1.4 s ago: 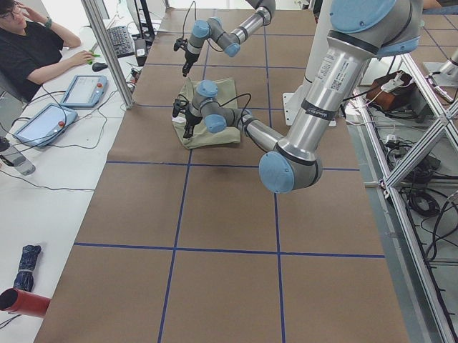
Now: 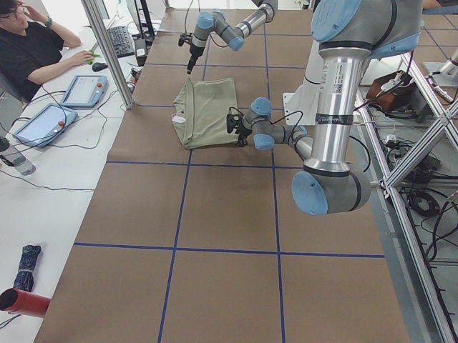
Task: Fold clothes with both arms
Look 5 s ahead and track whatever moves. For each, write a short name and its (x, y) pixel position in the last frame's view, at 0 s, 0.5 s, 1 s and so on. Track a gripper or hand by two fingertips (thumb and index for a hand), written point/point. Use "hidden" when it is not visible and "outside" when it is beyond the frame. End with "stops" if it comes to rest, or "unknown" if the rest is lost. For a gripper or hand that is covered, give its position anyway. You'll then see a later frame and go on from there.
olive green shirt: (208, 114) (206, 114) (205, 115) (200, 118) (193, 124) (185, 129) (180, 133) stops
robot's left gripper: (237, 145)/(236, 134) (237, 143)/(236, 136) (234, 142)/(234, 141) (208, 152)/(208, 152) (161, 158)/(161, 158) (140, 162)/(140, 160) (149, 154)/(153, 142) (156, 151)/(161, 136) stops
robot's right gripper: (189, 74)/(193, 66) (189, 74)/(193, 66) (189, 74)/(193, 66) (189, 73)/(193, 65) (190, 74)/(194, 66) (193, 78)/(197, 70) (190, 90)/(195, 83) (193, 101)/(197, 95) (197, 104)/(199, 98) (197, 105)/(200, 100) (198, 103)/(198, 103)

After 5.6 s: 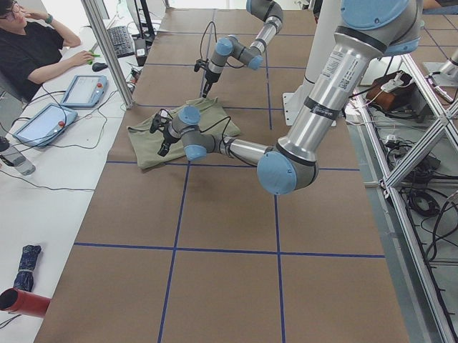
olive green shirt: (182, 132) (210, 116) (216, 113) stops
robot's right gripper: (204, 97)/(204, 97) (234, 87)/(234, 87) (249, 86)/(249, 85) (242, 92)/(242, 83) (242, 100)/(240, 89) (243, 102)/(241, 93) (243, 101)/(242, 94) (244, 102)/(242, 95) (244, 101)/(243, 97) (243, 99)/(243, 99) (242, 93)/(242, 93)

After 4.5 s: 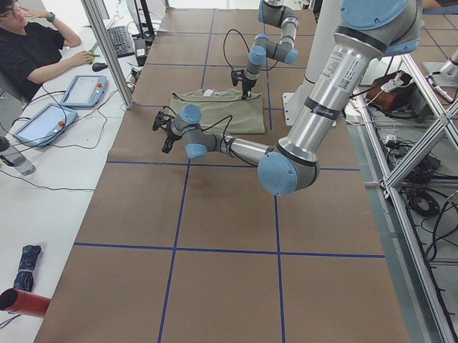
robot's left gripper: (164, 150)/(170, 134) (164, 150)/(170, 134) (164, 150)/(170, 134) (164, 150)/(170, 135) (164, 151)/(170, 136) (165, 152)/(170, 136) (165, 152)/(170, 137) (165, 152)/(170, 137) (165, 152)/(170, 137) (165, 152)/(171, 136) (174, 145)/(178, 128)
robot's right gripper: (243, 99)/(243, 99) (242, 93)/(242, 93) (244, 85)/(244, 85) (245, 89)/(244, 82) (248, 94)/(245, 83) (248, 94)/(246, 88) (248, 93)/(248, 92) (248, 90)/(248, 90) (249, 84)/(249, 84) (249, 86)/(249, 83) (246, 87)/(247, 81)

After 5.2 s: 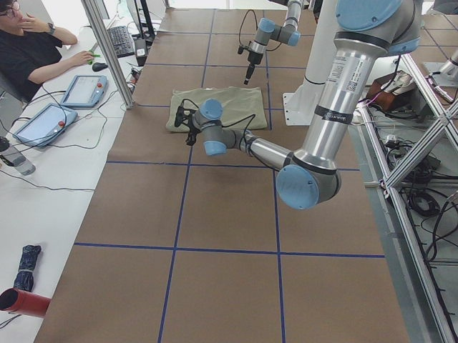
hand on the left: (23, 20)/(13, 11) (25, 20)/(14, 13) (26, 20)/(15, 15) (26, 22)/(17, 19) (26, 23)/(19, 22) stops
robot's left gripper: (189, 141)/(193, 124) (235, 130)/(234, 112) (255, 127)/(248, 112) (259, 127)/(252, 113) (264, 128)/(257, 115) (265, 129)/(259, 116) (265, 127)/(259, 115) (261, 121)/(260, 120) stops
robot's right gripper: (245, 84)/(246, 80) (241, 76)/(245, 74) (239, 74)/(243, 74) (238, 74)/(243, 74) (238, 74)/(243, 74) (239, 74)/(243, 74) (239, 74)/(243, 74) (239, 77)/(244, 76) (247, 89)/(254, 86) (252, 95)/(259, 92) (251, 96)/(258, 93)

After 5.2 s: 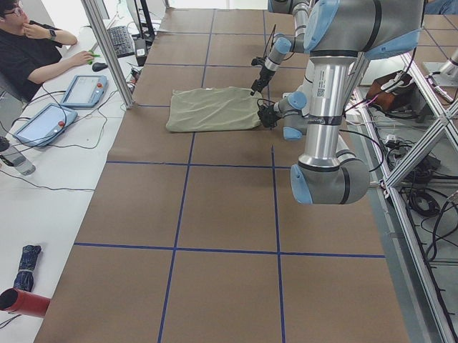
olive green shirt: (216, 110) (215, 110) (218, 108) (228, 106) (235, 107) (232, 109) (229, 110) (228, 111) stops
hand on the left: (26, 24)/(21, 24) (26, 24)/(21, 24) (26, 24)/(21, 24) (26, 24)/(21, 24) (29, 25)/(24, 25) (35, 27)/(30, 28) (41, 29)/(37, 31) (43, 30)/(39, 33) (40, 29)/(37, 32) (39, 31)/(37, 34) (38, 32)/(37, 35)
robot's left gripper: (260, 120)/(260, 120) (260, 120)/(260, 120) (262, 112)/(261, 111) (274, 86)/(274, 85) (261, 90)/(260, 89) (235, 101)/(235, 101) (218, 111)/(217, 111) (212, 117)/(212, 117) (211, 119)/(211, 118) (209, 122)/(208, 113) (206, 123)/(207, 108)
robot's right gripper: (251, 95)/(257, 93) (252, 96)/(253, 95) (253, 88)/(253, 88) (262, 68)/(263, 68) (250, 73)/(251, 72) (235, 82)/(235, 81) (227, 85)/(228, 85) (219, 91)/(220, 91) (213, 92)/(214, 91) (207, 90)/(213, 86) (214, 95)/(221, 89)

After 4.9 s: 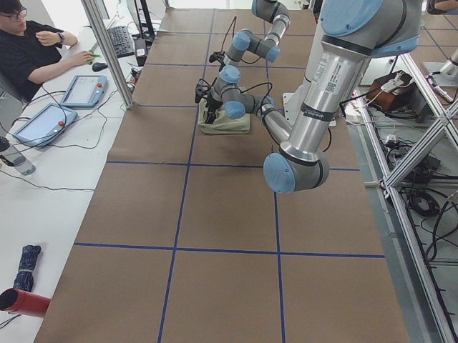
hand on the left: (38, 32)/(37, 35) (38, 32)/(37, 35) (38, 33)/(37, 36) (38, 33)/(37, 36) (38, 33)/(37, 36) (39, 32)/(37, 36) (40, 32)/(37, 36) (41, 31)/(37, 37) (47, 28)/(44, 32) (55, 24)/(55, 25) (63, 20)/(66, 17)
robot's left gripper: (206, 123)/(207, 108) (206, 123)/(207, 108) (206, 123)/(207, 108) (206, 123)/(207, 109) (206, 124)/(207, 109) (206, 124)/(207, 109) (207, 125)/(207, 110) (207, 126)/(208, 111) (204, 127)/(202, 113) (198, 127)/(196, 118) (197, 129)/(195, 122)
robot's right gripper: (212, 92)/(219, 87) (215, 100)/(222, 93) (206, 96)/(213, 90) (205, 97)/(211, 92) (205, 97)/(207, 96) (204, 95)/(204, 95) (202, 90)/(202, 90) (200, 90)/(202, 89) (197, 86)/(203, 80) stops

